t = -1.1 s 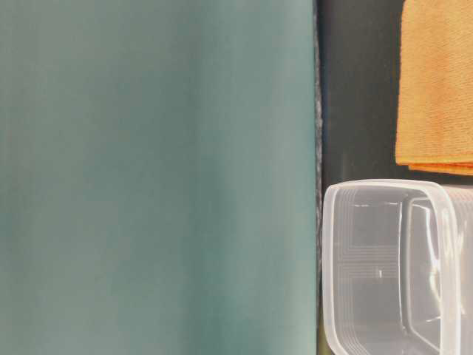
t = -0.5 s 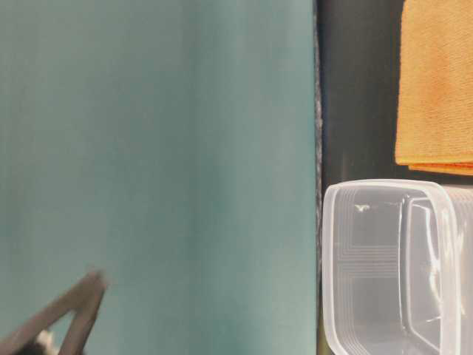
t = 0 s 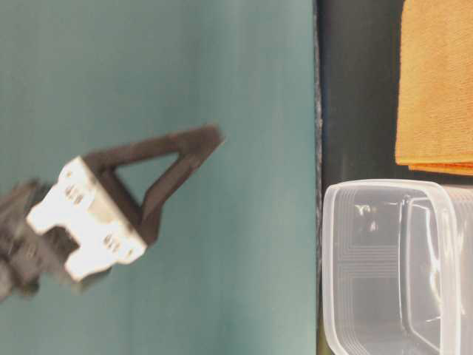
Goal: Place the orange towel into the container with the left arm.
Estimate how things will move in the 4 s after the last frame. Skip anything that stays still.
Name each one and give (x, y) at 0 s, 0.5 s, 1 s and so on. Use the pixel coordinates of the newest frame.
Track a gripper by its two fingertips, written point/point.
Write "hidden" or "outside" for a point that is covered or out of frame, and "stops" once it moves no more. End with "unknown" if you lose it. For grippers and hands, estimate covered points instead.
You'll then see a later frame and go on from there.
orange towel: (438, 85) (438, 85) (408, 81) (378, 77) (347, 95) (314, 208) (316, 277) (374, 277) (385, 276)
robot gripper: (221, 135)/(217, 131) (409, 30)/(393, 43) (380, 32)/(366, 41) (349, 34)/(339, 39) (318, 61)/(311, 62) (287, 201)/(279, 200) (296, 285)/(281, 280) (369, 281)/(336, 265) (355, 282)/(320, 258)

